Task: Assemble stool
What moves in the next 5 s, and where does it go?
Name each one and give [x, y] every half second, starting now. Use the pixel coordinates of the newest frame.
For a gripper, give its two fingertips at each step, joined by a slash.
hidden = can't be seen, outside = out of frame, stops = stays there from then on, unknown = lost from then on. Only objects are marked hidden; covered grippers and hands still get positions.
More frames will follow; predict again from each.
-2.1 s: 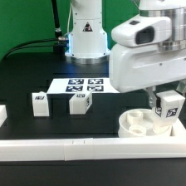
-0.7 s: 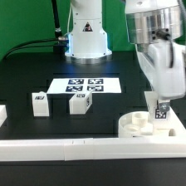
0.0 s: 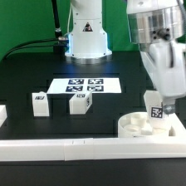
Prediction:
white stool leg with tags: [156, 111] [156, 111] [156, 111] [156, 111] [156, 111] [157, 111] [158, 111] [161, 111] [163, 112] [167, 113] [169, 114]
gripper: [159, 97]/[169, 109] [148, 91]/[178, 96] [147, 92]/[184, 90] [140, 98]/[174, 91] [148, 104]/[169, 92] [148, 112]/[162, 103] [151, 109]/[167, 106] [152, 106]/[171, 109] [155, 105]/[171, 110] [167, 104]/[172, 112] [173, 106]/[171, 113]

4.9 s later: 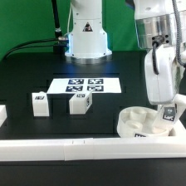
white stool leg with tags: [170, 114] [166, 112] [166, 112] [166, 112] [166, 112] [166, 112] [166, 112] [166, 112] [165, 111] [160, 112] [150, 115]
gripper: [173, 106]/[171, 113] [174, 103]/[173, 115] [163, 88]/outside [157, 92]/outside [153, 94]/outside [163, 99]/outside [173, 105]/[181, 94] [160, 116]/[171, 104] [159, 113]/[170, 107] [150, 115]/[166, 112] [143, 117]/[162, 116]

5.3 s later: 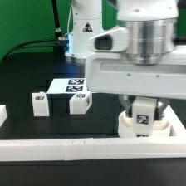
white stool leg with tags: [144, 117] [132, 118] stops
gripper: [132, 117]/[151, 120] [125, 117]/[139, 123] [120, 114]/[141, 125] [117, 94]/[146, 102] [116, 95]/[145, 103] [95, 87]/[129, 89] [90, 90]/[125, 89] [64, 96]/[96, 93] [68, 94]/[99, 90] [65, 93]/[94, 90] [64, 96]/[92, 94]

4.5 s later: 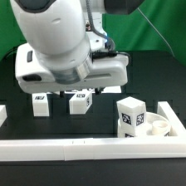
white stool leg with tags: [81, 102] [81, 102] [81, 102] [81, 102] [83, 103] [83, 102] [92, 89] [104, 72] [120, 66] [141, 66] [147, 77]
gripper: [65, 93]/[94, 90] [64, 96]/[92, 94] [64, 98]/[92, 98] [69, 105]/[96, 105] [75, 105]/[89, 105] [75, 105]/[89, 105] [85, 84]/[100, 83] [94, 78]/[110, 77] [101, 67]/[119, 66] [135, 60]/[154, 59] [135, 66]/[155, 62]

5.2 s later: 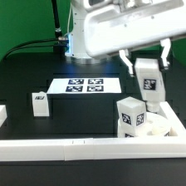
white stool leg with tags: [151, 84] [167, 87] [163, 89] [164, 98] [163, 101] [161, 101] [159, 101] [156, 106] [161, 105] [158, 107] [158, 107]
gripper: [140, 75]/[159, 71] [155, 78]/[175, 74] [151, 80]/[169, 76] [155, 91]/[174, 88] [153, 92]/[171, 88] [150, 92]/[168, 88] [148, 92]/[166, 89] [147, 98]/[165, 95] [151, 97]/[169, 94] [143, 98]/[178, 93] [142, 98]/[178, 93]

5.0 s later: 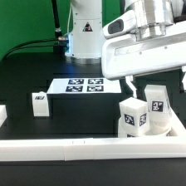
white stool leg with tags: [134, 117] [134, 117] [134, 117] [134, 117] [134, 117] [134, 117] [134, 117] [135, 117] [135, 117] [133, 117] [131, 116]
white stool leg with tags: [158, 107] [158, 107] [158, 107] [158, 107] [158, 107] [158, 107] [158, 107] [160, 106] [161, 106] [162, 107] [163, 108]
gripper: [142, 98]/[178, 93] [146, 86]/[183, 80] [147, 87]/[183, 80] [148, 81]/[179, 75] [152, 85]/[176, 78] [156, 95]/[178, 86] [151, 103]/[174, 94] [157, 101]/[168, 96] [155, 101]/[170, 97] [151, 101]/[170, 99] [153, 99]/[169, 102]

